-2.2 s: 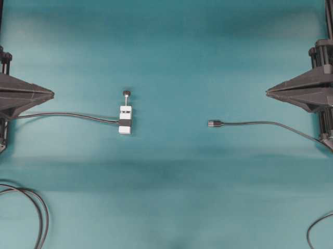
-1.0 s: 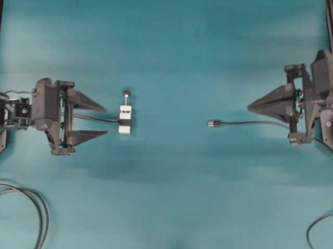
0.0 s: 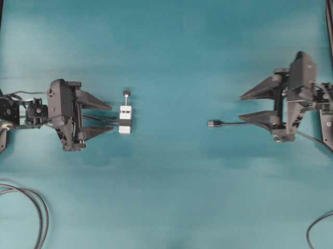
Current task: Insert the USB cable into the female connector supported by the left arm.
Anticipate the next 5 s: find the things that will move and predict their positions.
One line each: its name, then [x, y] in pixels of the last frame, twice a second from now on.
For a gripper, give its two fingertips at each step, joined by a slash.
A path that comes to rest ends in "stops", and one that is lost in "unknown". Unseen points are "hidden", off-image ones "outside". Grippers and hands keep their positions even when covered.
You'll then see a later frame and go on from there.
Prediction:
black USB cable plug: [215, 123] [215, 123] [215, 123] [215, 123] [215, 123] [215, 122] [216, 124] [216, 124] [207, 121] [199, 118] hidden
robot's right gripper: [241, 116]/[243, 92] [222, 131]/[224, 108] [222, 130]/[223, 111] [219, 127]/[221, 109] [221, 130]/[222, 115] [221, 131]/[222, 121] [224, 133]/[224, 122] [222, 132]/[222, 122] [210, 125]/[210, 113] [197, 123]/[197, 113] [178, 131]/[179, 121]

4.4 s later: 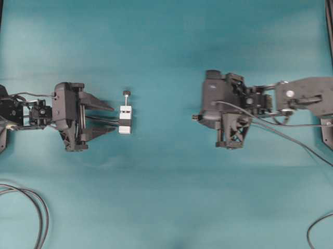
robot's right gripper: [199, 123]/[199, 112] [181, 131]/[181, 121] [171, 131]/[171, 121] [152, 129]/[153, 119] [147, 128]/[148, 119] [142, 124]/[143, 115] [139, 124]/[140, 115] [136, 124]/[137, 114] stops

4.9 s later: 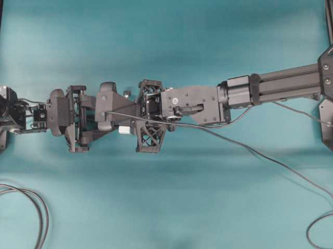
robot's left gripper: [120, 107]/[121, 130] [122, 107]/[123, 129] [123, 107]/[124, 129] [124, 107]/[125, 130] [126, 108]/[127, 131] [127, 108]/[128, 131] [127, 108]/[128, 131] [124, 108]/[125, 131] [104, 110]/[104, 133] [99, 105]/[99, 129] [102, 105]/[102, 129]
robot's right gripper: [134, 124]/[134, 115] [134, 125]/[134, 115] [134, 125]/[134, 115] [132, 125]/[131, 115] [130, 125]/[129, 115] [129, 125]/[128, 116] [129, 126]/[128, 116] [129, 132]/[128, 111] [150, 128]/[150, 102] [161, 128]/[162, 101] [145, 135]/[146, 110]

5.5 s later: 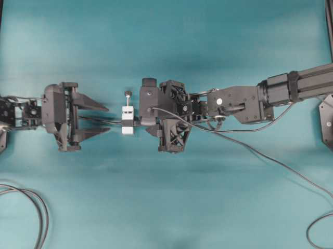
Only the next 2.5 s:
robot's left gripper: [111, 106]/[111, 129] [117, 106]/[118, 129] [127, 108]/[127, 131] [129, 108]/[130, 131] [130, 109]/[130, 131] [109, 108]/[109, 131]
robot's right gripper: [143, 128]/[144, 112] [144, 123]/[144, 116] [144, 123]/[144, 116] [143, 122]/[143, 116] [143, 123]/[143, 117] [153, 133]/[152, 108]

